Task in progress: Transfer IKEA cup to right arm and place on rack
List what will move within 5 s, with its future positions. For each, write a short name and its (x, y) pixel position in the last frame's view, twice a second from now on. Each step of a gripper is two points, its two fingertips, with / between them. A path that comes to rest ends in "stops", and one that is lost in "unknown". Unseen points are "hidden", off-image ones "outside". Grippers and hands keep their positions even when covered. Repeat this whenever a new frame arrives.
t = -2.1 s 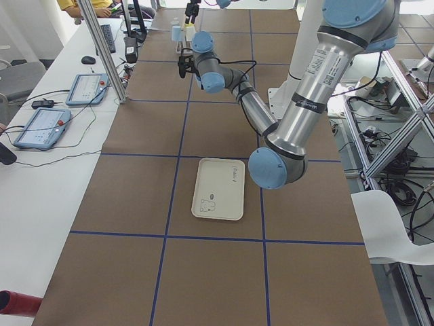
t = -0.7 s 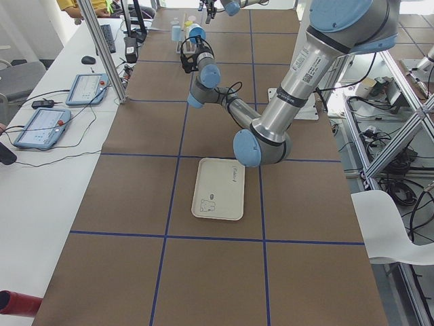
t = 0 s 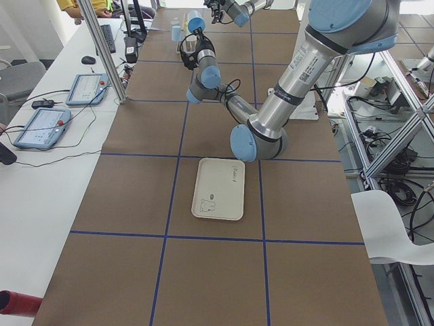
light blue cup: (195, 22) (199, 21) (204, 21) (207, 19) (209, 17) (210, 16) (210, 16) (210, 16) (203, 14) (187, 12) (172, 10)
robot's left gripper: (200, 29)/(199, 29) (203, 29)/(203, 28) (208, 28)/(208, 28) (213, 26)/(212, 25) (214, 25)/(214, 24) (214, 24)/(214, 24) (214, 24)/(214, 23) (216, 26)/(213, 20) (213, 29)/(209, 21) (207, 39)/(204, 31) (205, 46)/(202, 38)
robot's right gripper: (206, 7)/(213, 24) (205, 7)/(213, 24) (203, 6)/(211, 24) (202, 6)/(210, 24) (203, 6)/(210, 24) (203, 7)/(211, 25) (204, 10)/(210, 24) (204, 10)/(210, 23) (197, 9)/(202, 22) (171, 14)/(176, 22) (160, 13)/(163, 13)

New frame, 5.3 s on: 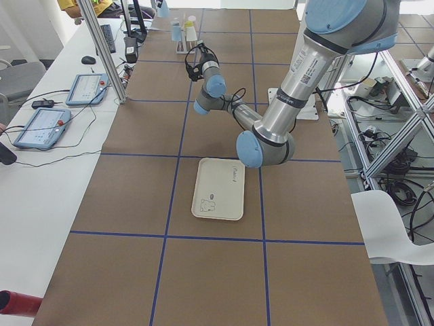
light blue cup: (163, 9) (167, 10) (172, 12) (176, 14) (175, 19) stops
robot's left gripper: (205, 50)/(201, 41) (204, 52)/(201, 44) (204, 53)/(201, 45) (204, 53)/(201, 45) (204, 53)/(200, 45) (203, 54)/(199, 46) (191, 74)/(190, 64) (165, 122)/(170, 104) (133, 183)/(145, 165) (137, 223)/(152, 203) (150, 220)/(163, 199)
robot's right gripper: (161, 9)/(162, 7) (167, 11)/(168, 7) (171, 13)/(172, 9) (173, 15)/(174, 10) (175, 19)/(175, 14) (173, 19)/(174, 12) (176, 6)/(177, 0) (194, 5)/(195, 0) (201, 7)/(201, 2) stops

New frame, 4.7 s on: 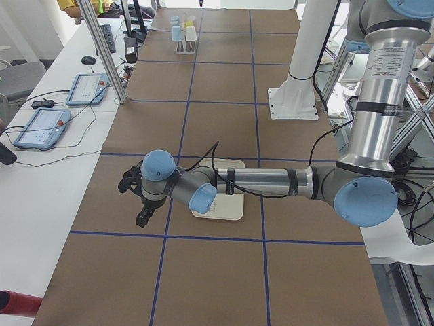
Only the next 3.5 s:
robot's left gripper: (146, 222)/(159, 202) (150, 217)/(163, 197) (153, 220)/(166, 199) (159, 212)/(172, 191) (172, 210)/(184, 188) (175, 209)/(187, 187) (176, 206)/(188, 185) (175, 202)/(188, 181)

